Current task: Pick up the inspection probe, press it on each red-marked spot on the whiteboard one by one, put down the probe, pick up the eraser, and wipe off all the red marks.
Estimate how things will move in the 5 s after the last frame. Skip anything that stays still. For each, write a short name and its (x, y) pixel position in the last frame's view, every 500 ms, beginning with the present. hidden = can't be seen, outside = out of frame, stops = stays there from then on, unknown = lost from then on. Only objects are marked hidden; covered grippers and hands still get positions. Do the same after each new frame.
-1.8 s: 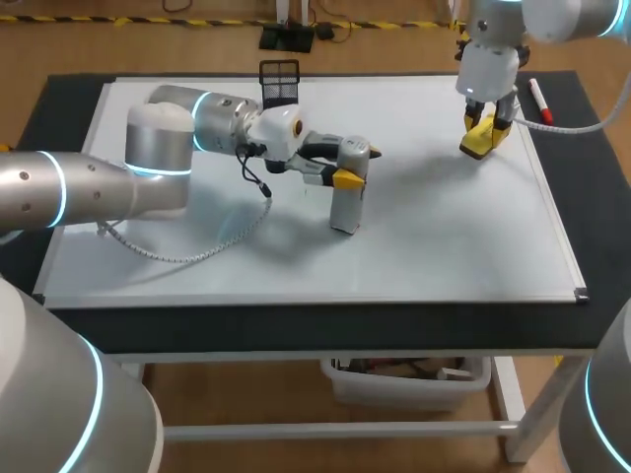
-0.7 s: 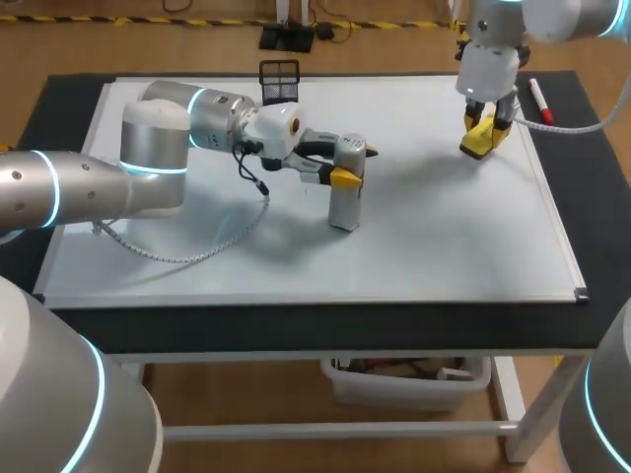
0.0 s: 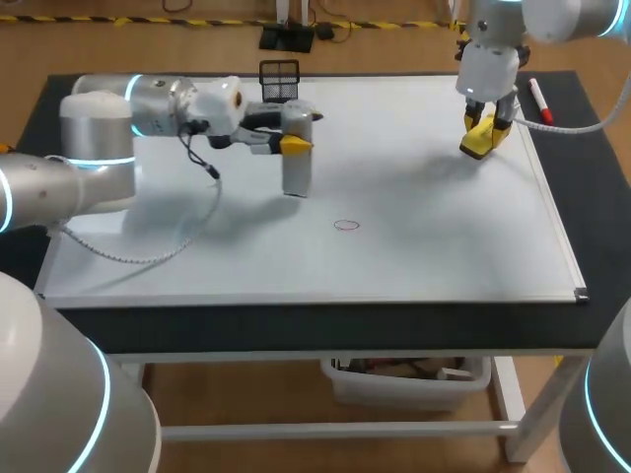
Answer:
gray inspection probe: (298, 149) (239, 133) (211, 126) (194, 120) stops
yellow whiteboard eraser: (483, 137) (483, 137) (483, 137) (478, 138) (454, 140) (422, 153) (381, 174) (346, 188) (332, 202) (329, 213) (332, 220)
robot's left gripper: (310, 127) (248, 110) (219, 101) (199, 96) stops
robot's right gripper: (485, 136) (485, 136) (485, 136) (485, 136) (466, 140) (423, 149) (377, 175) (347, 188) (330, 203) (332, 213) (335, 219)

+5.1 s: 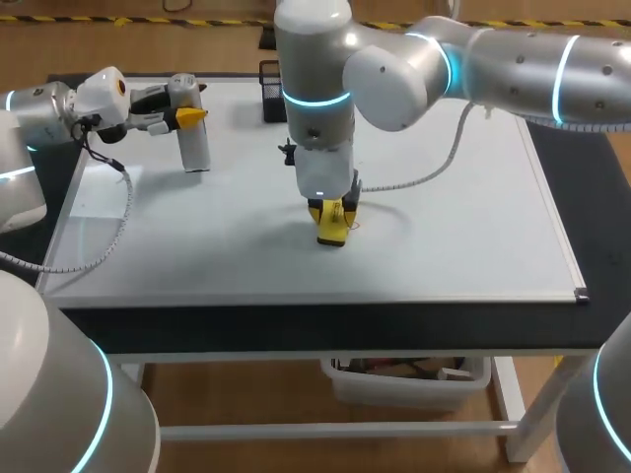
yellow whiteboard eraser: (333, 221) (342, 223) (369, 223) (375, 212) (385, 188) (386, 182) (383, 161) (379, 135) (371, 119) (361, 109) (354, 105)
robot's right gripper: (336, 220) (346, 222) (371, 222) (377, 217) (388, 181) (388, 181) (389, 167) (384, 136) (371, 112) (360, 104) (356, 105)

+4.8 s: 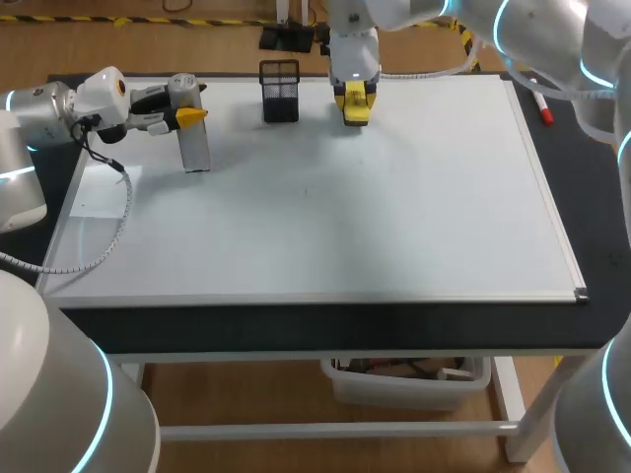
gray inspection probe: (190, 122) (190, 122) (190, 122) (190, 122) (190, 122) (190, 122) (190, 122) (190, 122) (190, 122) (194, 113) (215, 72)
robot's left gripper: (198, 98) (198, 98) (198, 98) (198, 98) (198, 98) (198, 98) (198, 98) (198, 98) (198, 98) (199, 91) (223, 50)
robot's right gripper: (357, 104) (354, 107) (352, 109) (353, 110) (367, 100) (392, 81) (415, 66) (443, 44) (459, 30) stops

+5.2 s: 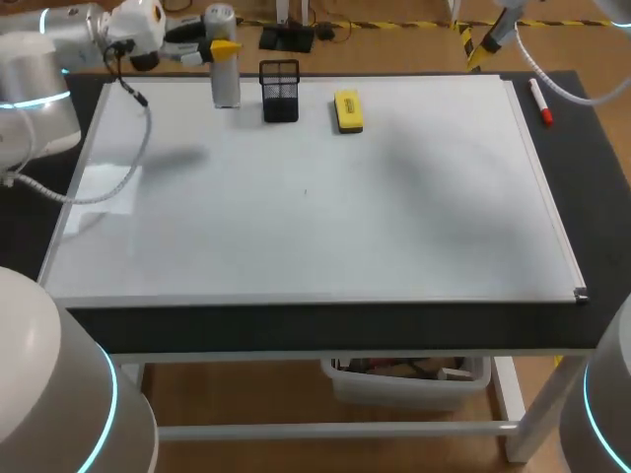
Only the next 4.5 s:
gray inspection probe: (224, 56) (252, 39) (273, 30) (278, 35) (279, 45) (280, 56) (281, 63) (282, 66) stops
robot's left gripper: (234, 30) outside outside (289, 5) (289, 16) (289, 29) (293, 37) (293, 40) stops

